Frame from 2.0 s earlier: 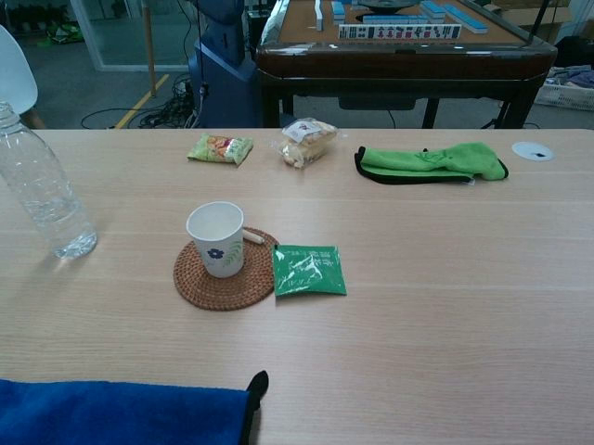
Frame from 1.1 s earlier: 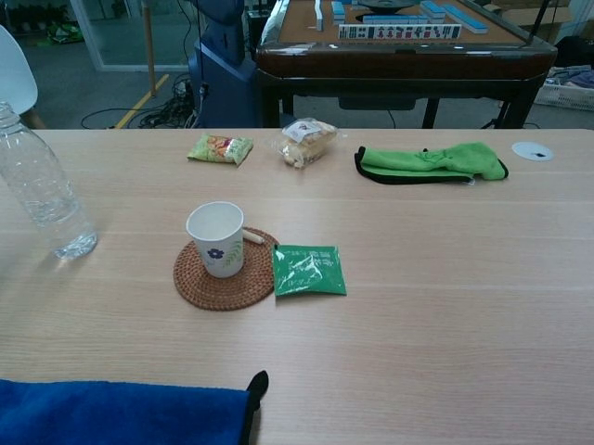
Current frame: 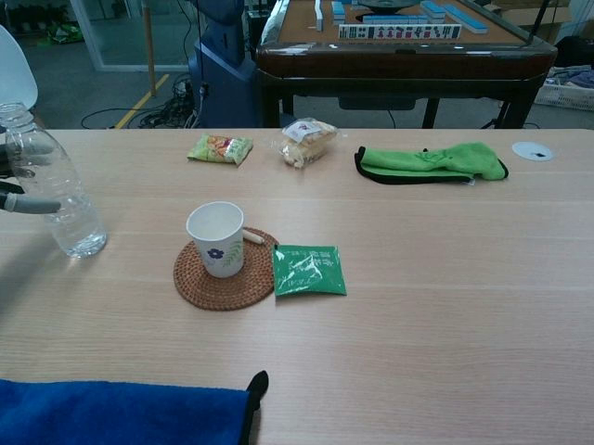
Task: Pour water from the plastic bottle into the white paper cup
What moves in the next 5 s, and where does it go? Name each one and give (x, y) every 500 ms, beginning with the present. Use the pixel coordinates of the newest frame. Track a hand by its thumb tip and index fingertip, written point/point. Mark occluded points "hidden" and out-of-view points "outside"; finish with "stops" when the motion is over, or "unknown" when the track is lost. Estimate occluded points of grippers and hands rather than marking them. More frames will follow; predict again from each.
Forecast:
clear plastic water bottle: (54, 185) (58, 185) (58, 185) (59, 186) (66, 187) (73, 190) (87, 188) (99, 196) (105, 203) (104, 202) (102, 198)
five-fingered robot hand: (59, 206)/(32, 150) (74, 199)/(47, 149) (80, 195)/(54, 150) (91, 195)/(65, 156) (98, 202)/(79, 173) (105, 205)/(87, 181) (120, 213)/(107, 181) (127, 229)/(119, 189) (125, 238)/(121, 193) (118, 236)/(117, 192) (112, 232)/(115, 188)

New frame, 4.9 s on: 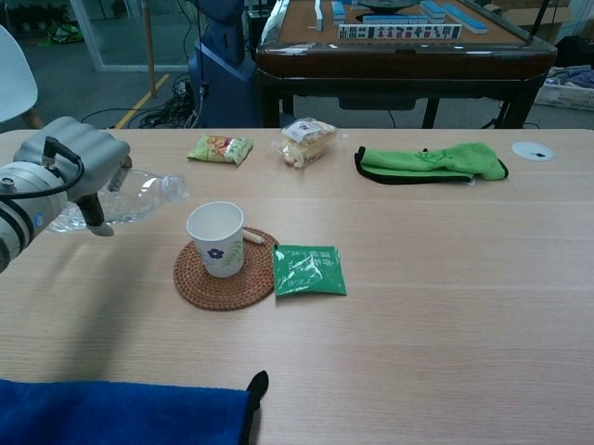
clear plastic water bottle: (101, 199) (104, 194) (98, 189) (100, 189) (98, 189) (94, 191) (96, 198) (118, 210) (122, 200) (97, 172) (67, 176)
five-fingered robot hand: (112, 233)/(114, 189) (112, 231)/(119, 184) (103, 223)/(115, 180) (102, 222)/(118, 180) (99, 222)/(116, 180) (95, 224)/(114, 181) (98, 233)/(114, 188) (125, 243)/(127, 201) (142, 233)/(133, 194) (130, 196)/(112, 167) (106, 193)/(84, 169)

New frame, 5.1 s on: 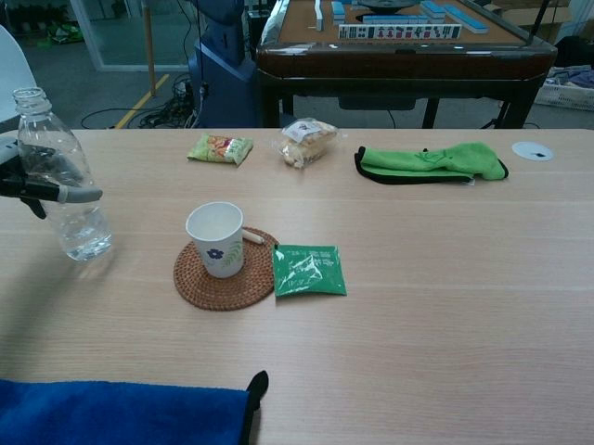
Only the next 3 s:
clear plastic water bottle: (61, 178) (56, 193) (56, 197) stops
five-fingered robot hand: (101, 194)/(78, 171) (95, 208)/(75, 185) (89, 222)/(65, 179) (75, 227)/(53, 170) (19, 231)/(11, 157) outside outside

